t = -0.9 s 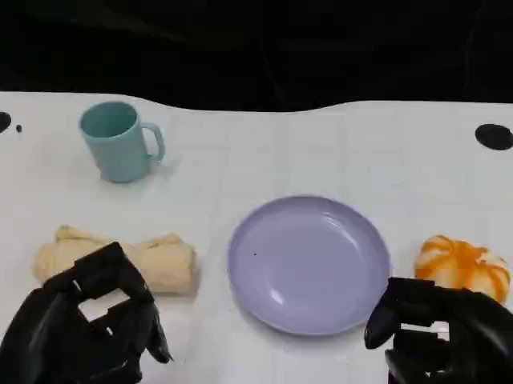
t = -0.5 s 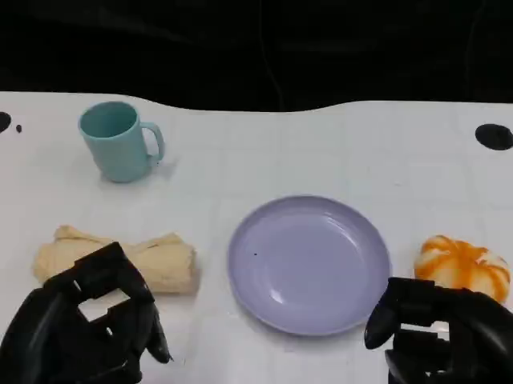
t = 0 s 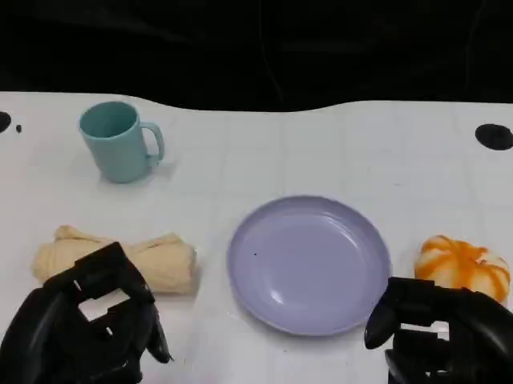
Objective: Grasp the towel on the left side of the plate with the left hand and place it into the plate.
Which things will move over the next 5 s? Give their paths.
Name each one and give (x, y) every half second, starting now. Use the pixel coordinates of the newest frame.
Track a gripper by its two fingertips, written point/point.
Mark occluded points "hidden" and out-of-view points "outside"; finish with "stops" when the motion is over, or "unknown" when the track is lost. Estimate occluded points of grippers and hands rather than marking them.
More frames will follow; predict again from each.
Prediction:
rolled beige towel: (115, 263) (115, 263) (115, 263) (115, 263) (115, 263) (115, 263) (111, 264) (105, 274) (122, 250) (178, 221) (233, 232)
left black robot gripper: (169, 360)/(151, 302) (171, 346)/(155, 288) (180, 296)/(174, 235) (171, 300)/(177, 213) (162, 303)/(179, 190) (137, 303)/(166, 206) (124, 295)/(155, 232) (121, 296)/(152, 249) (149, 275)/(164, 219) (204, 254)/(216, 187) (244, 260)/(267, 185)
right black robot gripper: (387, 352)/(370, 346) (387, 352)/(369, 347) (384, 353)/(366, 347) (383, 354)/(365, 348) (382, 354)/(364, 349) (380, 358)/(363, 352) (380, 358)/(362, 353) (380, 359)/(362, 354) (380, 359)/(363, 354) (382, 360)/(364, 355) (387, 356)/(370, 351)

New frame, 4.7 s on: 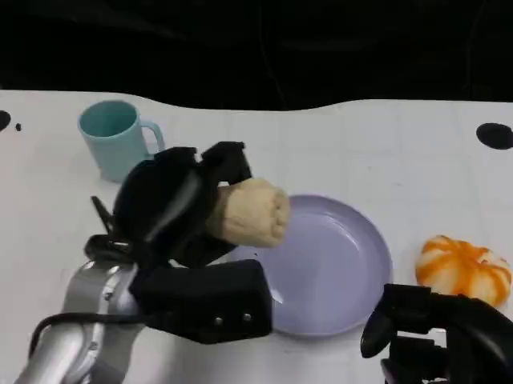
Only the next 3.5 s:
rolled beige towel: (210, 211) (249, 245) (288, 280) (303, 257) (302, 262) stops
left black robot gripper: (231, 246)/(247, 176) (253, 270)/(281, 190) (275, 293)/(316, 205) (265, 276)/(315, 170) (237, 248)/(279, 174) (206, 273)/(223, 222) (181, 345)/(172, 268) (182, 361)/(167, 286)
right black robot gripper: (382, 361)/(365, 356) (390, 353)/(373, 347) (398, 345)/(381, 338) (397, 343)/(380, 337) (392, 340)/(374, 334) (389, 336)/(372, 329) (393, 333)/(377, 325) (400, 330)/(385, 322)

